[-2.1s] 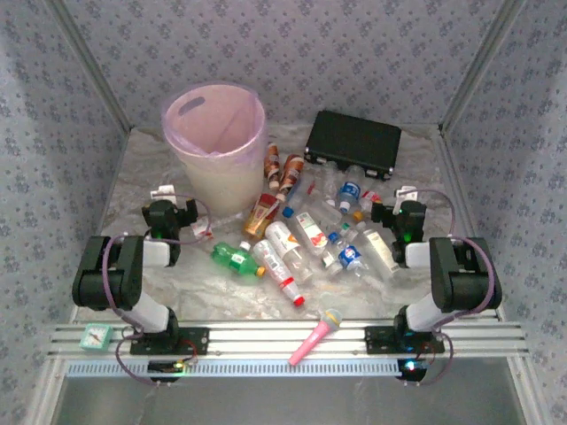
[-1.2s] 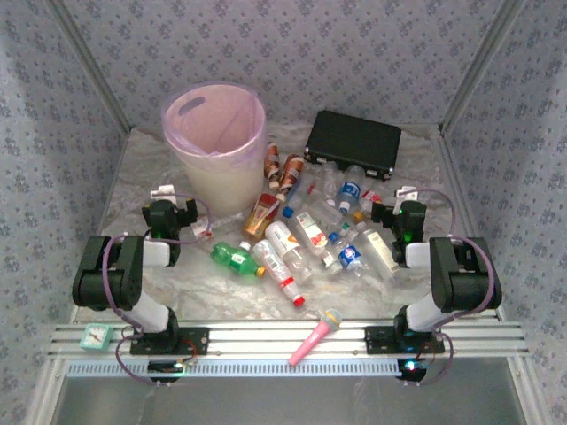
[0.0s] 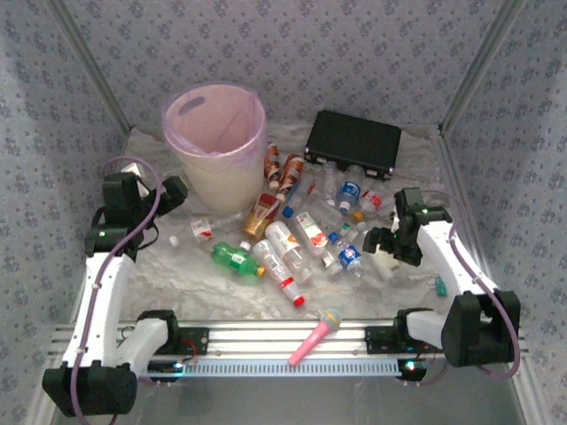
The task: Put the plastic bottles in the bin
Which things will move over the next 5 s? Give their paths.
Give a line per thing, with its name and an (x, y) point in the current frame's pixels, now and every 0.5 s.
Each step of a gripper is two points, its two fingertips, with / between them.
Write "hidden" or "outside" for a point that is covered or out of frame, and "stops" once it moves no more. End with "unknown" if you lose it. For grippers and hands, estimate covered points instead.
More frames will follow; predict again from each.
clear bottle with cream label: (381, 252) (382, 259) (385, 253) (330, 224) (276, 194) (275, 193) (270, 196) (244, 149) (218, 103) (202, 75) hidden
robot's left gripper: (150, 203)/(177, 185) (152, 199)/(178, 181) (153, 196)/(177, 177) (194, 175)/(215, 162) (258, 187)/(276, 183) (256, 183)/(278, 179) (255, 177)/(274, 173) (260, 177)/(273, 173) (208, 90)/(221, 84) (191, 75)/(209, 70) (221, 125)/(238, 126)
robot's right gripper: (369, 251)/(399, 260) (370, 257)/(393, 264) (376, 256)/(393, 261) (329, 212)/(343, 210) (272, 207)/(283, 199) (270, 206)/(281, 198) (266, 209)/(275, 201) (263, 210)/(281, 196) (296, 205)/(320, 191) (345, 211)/(375, 213) (361, 221)/(390, 228)

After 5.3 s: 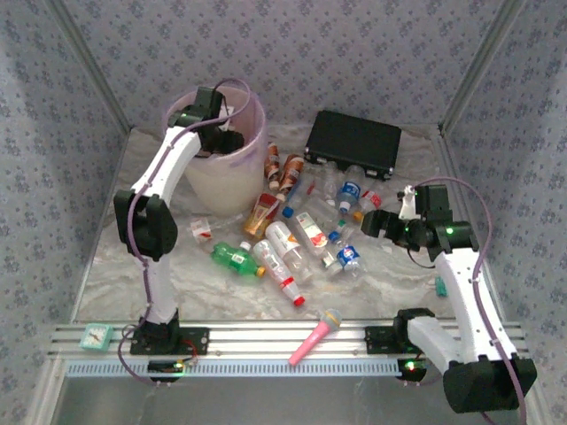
Pepsi bottle with blue cap: (349, 256) (349, 256) (349, 256) (350, 254) (350, 243) (331, 213) (307, 190) (288, 175) (255, 141) (223, 108) (220, 133)
robot's left gripper: (220, 147)/(237, 148) (220, 150)/(241, 152) (208, 103)/(239, 106) (180, 117)/(216, 118) (193, 156)/(221, 151) (252, 173)/(273, 168) (291, 187)/(313, 184) (299, 189)/(313, 186) (285, 151)/(299, 149) (210, 89)/(226, 84) (215, 134)/(230, 133)
robot's right gripper: (366, 225)/(393, 235) (369, 245)/(396, 255) (350, 261)/(378, 263) (343, 265)/(369, 267) (349, 267)/(368, 268) (330, 223)/(347, 223) (300, 215)/(314, 212) (297, 212)/(311, 208) (307, 214)/(332, 206) (332, 232)/(360, 232) (338, 239)/(366, 240)

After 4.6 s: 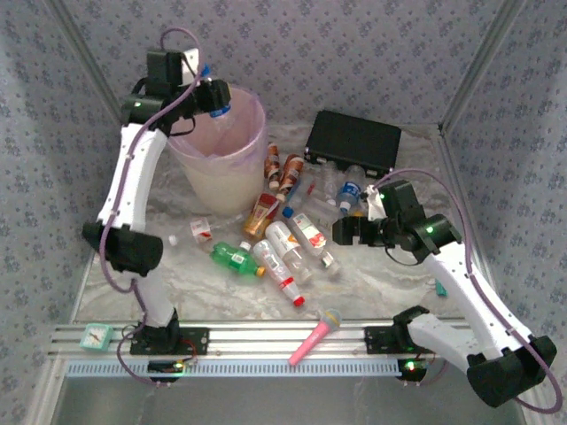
Pepsi bottle with blue cap: (217, 101) (220, 133) hidden hidden hidden hidden hidden hidden hidden hidden hidden
square bottle with white and red label: (315, 237) (315, 237) (315, 237) (315, 237) (315, 237) (315, 237) (314, 230) (309, 213) (304, 196) (302, 192) (272, 147)
red-label bottle with yellow cap: (371, 199) (371, 199) (371, 199) (371, 199) (371, 199) (372, 200) (381, 203) (403, 212) (424, 220) (438, 226) hidden
blue-label bottle with white cap: (351, 189) (351, 189) (351, 189) (351, 189) (351, 189) (351, 189) (351, 189) hidden hidden hidden (363, 189)
robot's left gripper: (210, 97)/(226, 93) (215, 138)/(230, 137) (224, 156)/(238, 157) (218, 154)/(244, 157) (203, 115)/(235, 119) (175, 149)/(210, 146) (199, 180)/(224, 169) (224, 172)/(245, 161) (283, 189)/(304, 183) (290, 183)/(304, 179) (267, 145)/(280, 141)
robot's right gripper: (335, 233)/(363, 233) (338, 239)/(366, 240) (338, 243)/(366, 244) (338, 246)/(366, 247) (326, 257)/(351, 252) (320, 263)/(339, 258) (325, 263)/(336, 260) (320, 243)/(330, 240) (300, 229)/(308, 224) (298, 229)/(307, 224) (320, 219)/(349, 213)

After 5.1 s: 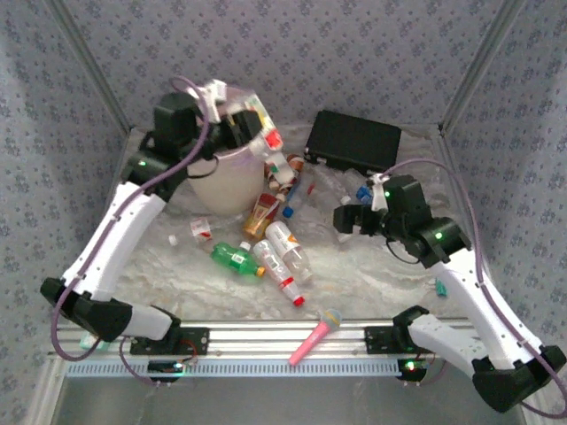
square bottle with white and red label: (264, 135) (244, 134) (223, 133) (217, 143) hidden hidden hidden hidden hidden hidden hidden
red-label bottle with yellow cap: hidden hidden (437, 225) (438, 226) (441, 227) (440, 227) (437, 224) (431, 221) (375, 184) (317, 177) (311, 170)
robot's left gripper: (249, 125)/(262, 120) (169, 83)/(185, 77) (203, 113)/(218, 113) (212, 149)/(225, 150) (210, 147)/(233, 149) (198, 103)/(231, 106) (171, 121)/(209, 121) (184, 151)/(217, 145) (238, 154)/(259, 146) (288, 161)/(305, 155) (298, 158)/(314, 154)
robot's right gripper: (337, 216)/(368, 215) (403, 228)/(434, 247) (427, 229)/(454, 254) (430, 219)/(455, 244) (433, 223)/(459, 246) (431, 221)/(457, 240) (426, 223)/(449, 237) (420, 222)/(437, 231) (365, 187)/(378, 188) (310, 187)/(319, 179) (305, 179)/(313, 172)

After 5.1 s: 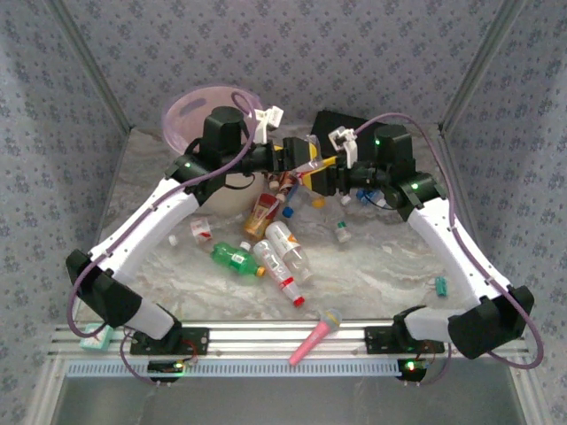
red-label bottle with yellow cap: (310, 169) (305, 170) (291, 158) (245, 112) hidden hidden hidden hidden hidden hidden hidden
robot's left gripper: (298, 158)/(315, 153) (301, 155)/(315, 151) (292, 153)/(305, 149) (215, 90)/(230, 82) (201, 97)/(221, 93) (223, 146)/(241, 146) (222, 147)/(242, 147) (213, 133)/(243, 134) (169, 128)/(206, 128) (187, 190)/(216, 185) (188, 189)/(216, 184)
robot's right gripper: (304, 178)/(312, 171) (299, 179)/(307, 172) (298, 178)/(314, 166) (332, 196)/(354, 186) (350, 208)/(378, 205) (357, 209)/(385, 208) (359, 209)/(388, 209) (365, 212)/(397, 212) (376, 213)/(402, 208) (369, 198)/(390, 188) (360, 202)/(375, 192)

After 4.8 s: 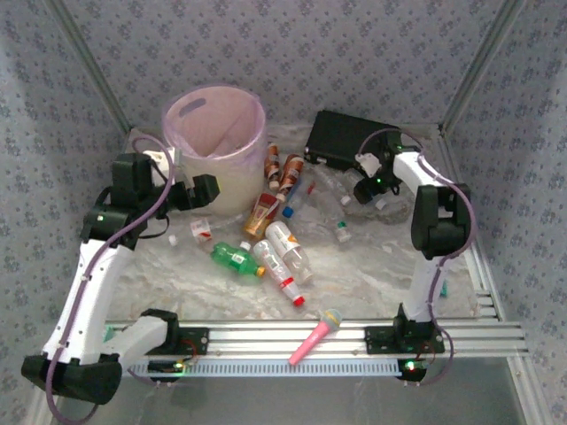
blue-label bottle with white cap: (363, 189) (362, 189) (357, 184) (324, 168) (301, 177) (299, 179) (257, 115) (219, 104) (223, 137) (225, 147) (223, 151)
robot's left gripper: (187, 189)/(216, 184) (190, 188)/(218, 182) (199, 177)/(222, 167) (249, 163)/(265, 159) (292, 174)/(309, 172) (297, 166)/(309, 165) (251, 102)/(265, 99) (209, 93)/(226, 90) (216, 131)/(233, 129) (213, 140)/(241, 139) (207, 134)/(237, 133)
robot's right gripper: (361, 198)/(379, 188) (361, 203)/(374, 195) (362, 197)/(377, 189) (315, 185)/(328, 176) (293, 199)/(301, 188) (290, 202)/(300, 188) (322, 195)/(339, 179) (338, 216)/(361, 207) (342, 220)/(367, 213) (349, 219)/(377, 214) (352, 226)/(384, 221)

